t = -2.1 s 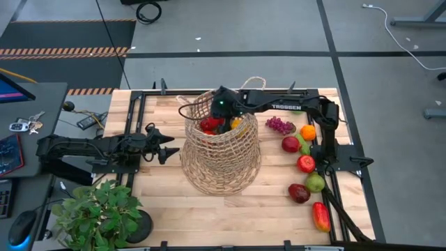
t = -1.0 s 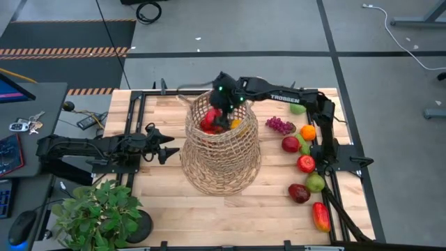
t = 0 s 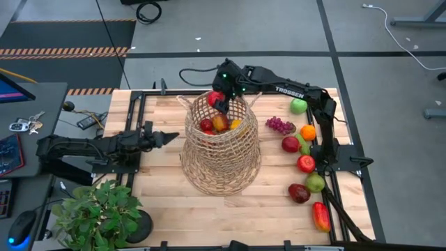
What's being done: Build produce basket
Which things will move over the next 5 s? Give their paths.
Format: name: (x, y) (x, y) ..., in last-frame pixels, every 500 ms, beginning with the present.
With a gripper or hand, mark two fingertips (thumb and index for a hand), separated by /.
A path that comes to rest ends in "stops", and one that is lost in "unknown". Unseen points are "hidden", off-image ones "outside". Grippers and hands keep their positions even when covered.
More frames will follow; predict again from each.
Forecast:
red apple: (216, 99) (217, 95) (217, 90) (220, 90) (223, 93) (224, 99) (224, 107) (231, 116) (236, 126) stops
yellow lemon: (238, 127) (238, 127) (238, 127) (238, 127) (238, 127) (239, 128) (241, 129) (244, 133) (246, 137) stops
robot's left gripper: (177, 134)/(179, 133) (167, 105)/(162, 106) (186, 75)/(190, 76) (200, 71)/(209, 71) (210, 84)/(222, 87) (205, 93)/(217, 98) (205, 81)/(217, 87) (183, 78)/(194, 87) (179, 87)/(186, 93) (170, 96)/(174, 100) (169, 100)/(173, 104)
robot's right gripper: (213, 106)/(219, 92) (208, 101)/(214, 86) (209, 102)/(213, 86) (220, 95)/(223, 79) (221, 99)/(223, 83) (223, 102)/(222, 87) (234, 102)/(233, 88) (265, 116)/(264, 99) (276, 136)/(279, 121) (286, 147)/(292, 132) (288, 151)/(293, 137)

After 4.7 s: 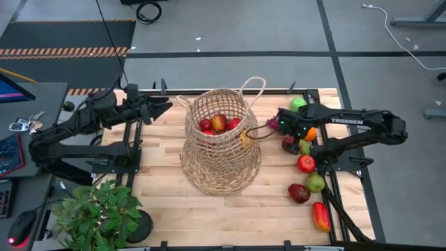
red pomegranate: (291, 144) (291, 145) (290, 145) (268, 111) (255, 75) (243, 58) (223, 75) (210, 84) (209, 96) (209, 98) (210, 100)
robot's right gripper: (289, 149)/(294, 135) (289, 153)/(293, 139) (286, 153)/(291, 140) (266, 142)/(272, 133) (261, 60)/(256, 50) (242, 58)/(239, 53) (219, 85)/(223, 68) (212, 95)/(206, 73) (211, 107)/(204, 88) (213, 123)/(209, 106) (207, 116)/(207, 97)

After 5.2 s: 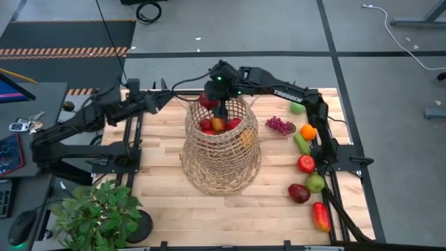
red pomegranate: (209, 100) (210, 96) (216, 99) (217, 100) (223, 107) (230, 114) (233, 119) stops
dark red apple: (299, 193) (299, 193) (299, 193) (299, 193) (299, 193) (299, 193) (299, 193) (299, 193) (291, 185) (271, 165) (250, 136)
robot's left gripper: (170, 91)/(175, 92) (193, 87)/(202, 88) (202, 103)/(212, 107) (199, 101)/(210, 105) (194, 95)/(203, 100) (173, 73)/(183, 83) (171, 75)/(180, 85) (171, 75)/(180, 85) (171, 75)/(180, 85) (171, 75)/(180, 84) (189, 83)/(197, 93)
robot's right gripper: (208, 110)/(209, 91) (208, 106)/(209, 87) (213, 114)/(215, 96) (217, 113)/(219, 95) (236, 110)/(238, 92) (259, 136)/(262, 120) (278, 178)/(283, 163) (288, 195)/(295, 180) (294, 198)/(300, 184) (282, 195)/(285, 182) (246, 139)/(249, 127)

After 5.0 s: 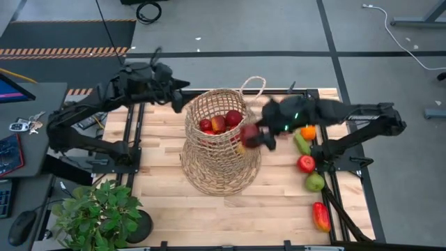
dark red apple: (250, 136) (245, 77) (249, 51) (234, 61) (223, 65) (215, 65) (217, 86) (215, 99) (214, 104) (216, 108) (215, 114)
hand on the left: outside outside outside outside outside outside (398, 95)/(395, 102) (334, 60)/(333, 67) (245, 30)/(247, 35) (168, 17)/(172, 21) outside
hand on the right: outside outside outside outside outside outside (409, 48)/(405, 49) (387, 49)/(388, 53) outside outside outside
robot's left gripper: (189, 83)/(197, 93) (198, 86)/(205, 95) (198, 86)/(205, 95) (197, 87)/(205, 96) (192, 103)/(201, 110) (193, 109)/(202, 116) (196, 93)/(203, 104) (192, 83)/(203, 90) (201, 90)/(212, 97) (199, 99)/(209, 106) (204, 95)/(215, 103)
robot's right gripper: (246, 139)/(249, 127) (246, 66)/(245, 61) (255, 41)/(251, 47) (234, 64)/(239, 48) (214, 79)/(215, 59) (207, 76)/(210, 57) (216, 89)/(224, 80) (208, 104)/(213, 99) (209, 107)/(211, 89) (212, 118)/(212, 99) (214, 119)/(215, 98)

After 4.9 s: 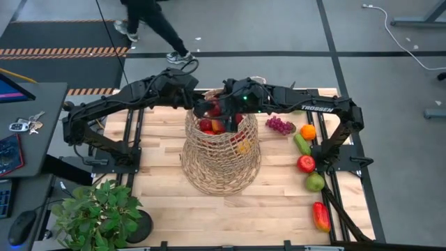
dark red apple: (215, 109) (217, 137) (217, 149) stops
bright red apple: (306, 164) (306, 164) (306, 164) (306, 164) (306, 164) (306, 164) (306, 164) (303, 164) (290, 153) (264, 117) (239, 82)
robot's left gripper: (203, 96)/(213, 104) (206, 100)/(216, 107) (201, 93)/(210, 102) (202, 86)/(211, 95) stops
robot's right gripper: (213, 119)/(214, 98) (218, 116)/(220, 95) (254, 151)/(255, 133) (283, 169)/(289, 153) (303, 171)/(310, 155) (308, 175)/(313, 158) (310, 174)/(310, 157) (309, 173)/(308, 157) (296, 170)/(296, 154) (253, 150)/(255, 134) (228, 96)/(228, 85)

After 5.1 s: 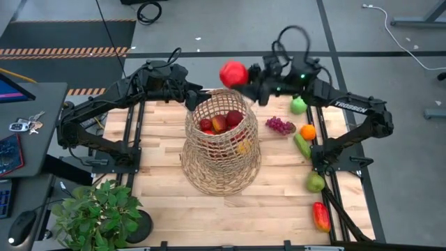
bright red apple: (233, 75) (240, 59) (240, 59) (243, 54) (249, 43) (240, 56) (233, 68) (225, 89) (218, 106) (212, 110) (211, 115)
robot's left gripper: (202, 88)/(210, 95) (202, 88)/(210, 95) (202, 88)/(210, 95) (202, 88)/(210, 95) (202, 88)/(210, 95) (202, 89)/(210, 94) (202, 87)/(211, 92) (200, 89)/(207, 95) (177, 81)/(186, 86) (176, 82)/(185, 88) (173, 89)/(180, 95)
robot's right gripper: (230, 87)/(229, 76) (237, 67)/(233, 61) (231, 73)/(238, 53) (237, 61)/(250, 41) (240, 54)/(257, 35) (231, 63)/(236, 64) (230, 63)/(233, 69) (217, 97)/(225, 94) (215, 115)/(224, 107) (211, 122)/(218, 109) (212, 127)/(216, 112)

